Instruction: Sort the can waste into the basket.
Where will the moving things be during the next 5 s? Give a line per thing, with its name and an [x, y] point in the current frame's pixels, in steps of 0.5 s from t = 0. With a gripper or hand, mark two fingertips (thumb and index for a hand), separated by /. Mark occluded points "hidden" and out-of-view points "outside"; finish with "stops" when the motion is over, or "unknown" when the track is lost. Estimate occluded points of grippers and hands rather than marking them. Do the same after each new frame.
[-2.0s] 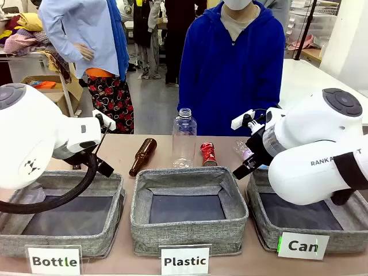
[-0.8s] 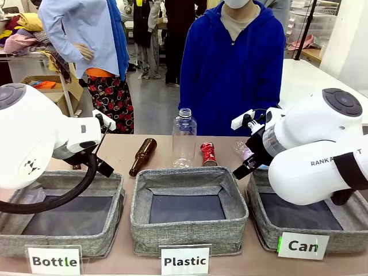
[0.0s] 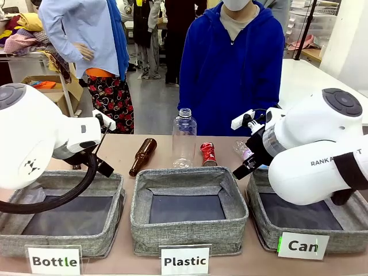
robot's left gripper: [112, 175]/[91, 161] [115, 173]/[95, 160] [136, 154]/[114, 150] [71, 110]/[58, 117] outside outside outside stops
robot's right gripper: [253, 161]/[235, 175] [252, 160]/[233, 173] [252, 154]/[234, 154] [313, 140]/[305, 125] outside outside outside outside/[365, 126] [312, 132]/[289, 120] [270, 138]/[246, 135] [248, 144]/[225, 143]

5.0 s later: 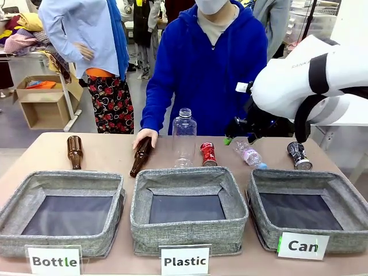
brown glass bottle: [141, 155] [117, 140] [91, 193] [94, 210] stops
crushed red can: [208, 155] [208, 155] [208, 155] [208, 155] [209, 155] [212, 155] [217, 155] [237, 148] [262, 139] [306, 165] [334, 185]
hand on the left: [154, 147]/[134, 148] [127, 124]/[108, 137] [106, 170]/[93, 176] [108, 183]/[101, 191] [140, 137]/[135, 138] [172, 133]/[168, 133] outside outside outside [170, 127]/[165, 126] [130, 124]/[124, 126]
robot's right gripper: [248, 144]/[225, 143] [246, 146]/[224, 146] [233, 144]/[212, 143] [224, 149]/[202, 146] [221, 154]/[199, 152] [214, 157]/[210, 157] [215, 157]/[210, 157] [217, 148]/[217, 148] [241, 140]/[241, 140] [290, 181]/[290, 181] [321, 205]/[321, 205]

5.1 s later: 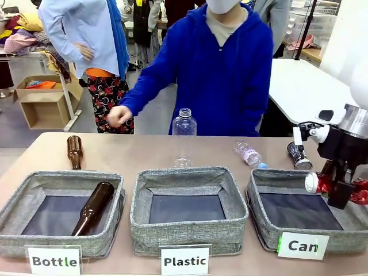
brown glass bottle: [75, 152] [75, 152] [68, 163] [61, 173] [60, 192] [65, 209] stops
crushed red can: [339, 188] [338, 187] [321, 200] [304, 213] [294, 221] stops
hand on the left: [120, 123]/[114, 126] [89, 144]/[67, 147] [82, 152]/[59, 158] [76, 159]/[52, 168] [74, 177]/[51, 189] [84, 176]/[66, 186] [123, 140]/[114, 142] [167, 135]/[161, 135] outside outside outside
robot's left gripper: outside outside outside outside outside outside outside outside [32, 146]/[30, 165] [20, 142]/[23, 162] [20, 142]/[22, 162]
robot's right gripper: [323, 206]/[323, 206] [321, 194]/[324, 207] [320, 187]/[323, 204] [320, 186]/[323, 203] [312, 183]/[311, 192] [310, 156]/[319, 139] [314, 146]/[331, 119] stops

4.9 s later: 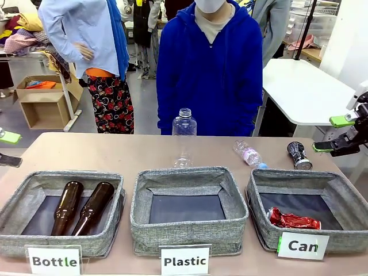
small plastic bottle with blue cap: [250, 155] [250, 155] [250, 154] [251, 154] [259, 148] [225, 148] [205, 183] [194, 206] [197, 209] stops
hand on the right: outside [220, 124]/[218, 128] [230, 134]/[237, 138] [239, 144]/[256, 148] [256, 133]/[267, 142] [225, 131]/[236, 144] [210, 145]/[220, 157] [201, 154]/[210, 166] outside outside outside
robot's right gripper: [315, 147]/[331, 122] [309, 155]/[310, 137] [336, 149]/[312, 145] [367, 150]/[334, 143] [366, 149]/[333, 145] [349, 147]/[321, 143] outside/[360, 139] outside/[346, 142] [338, 149]/[315, 142] [320, 153]/[298, 149] [310, 159]/[288, 156]

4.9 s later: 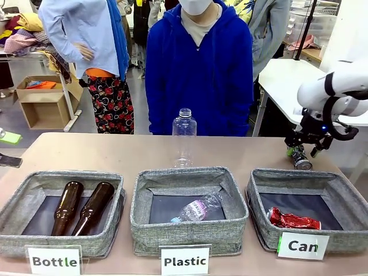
large clear plastic bottle: [184, 140] [184, 140] [184, 140] [184, 140] [184, 140] [183, 140] [174, 148] [175, 183] [179, 191] [183, 199] [187, 205]
small plastic bottle with blue cap: [197, 209] [197, 209] [197, 209] [197, 209] [197, 209] [197, 209] [197, 209] [198, 210] [203, 212] [208, 214] [212, 215]
crushed black can: [299, 156] [299, 156] [300, 156] [301, 155] [314, 138] [335, 145] [347, 171] [340, 171] [326, 184] [312, 197] [300, 207]
hand on the left: outside outside [174, 131]/[169, 134] [176, 127]/[170, 132] [186, 135]/[171, 148] [193, 143]/[175, 161] [191, 131]/[184, 157] [183, 149]/[169, 169] outside outside outside
robot's right gripper: [311, 158]/[289, 155] [300, 163]/[295, 162] [298, 162]/[297, 162] [302, 162]/[293, 161] [313, 141]/[304, 140] [332, 152]/[329, 155] [346, 172]/[352, 181] [339, 171]/[346, 181] [335, 167]/[346, 181] [334, 160]/[351, 182] [326, 156]/[335, 172]

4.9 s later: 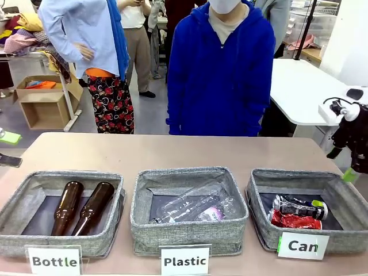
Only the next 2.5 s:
robot's right gripper: [330, 159]/[342, 177] [316, 135]/[317, 131] [303, 122]/[302, 98] [298, 125]/[295, 102] stops

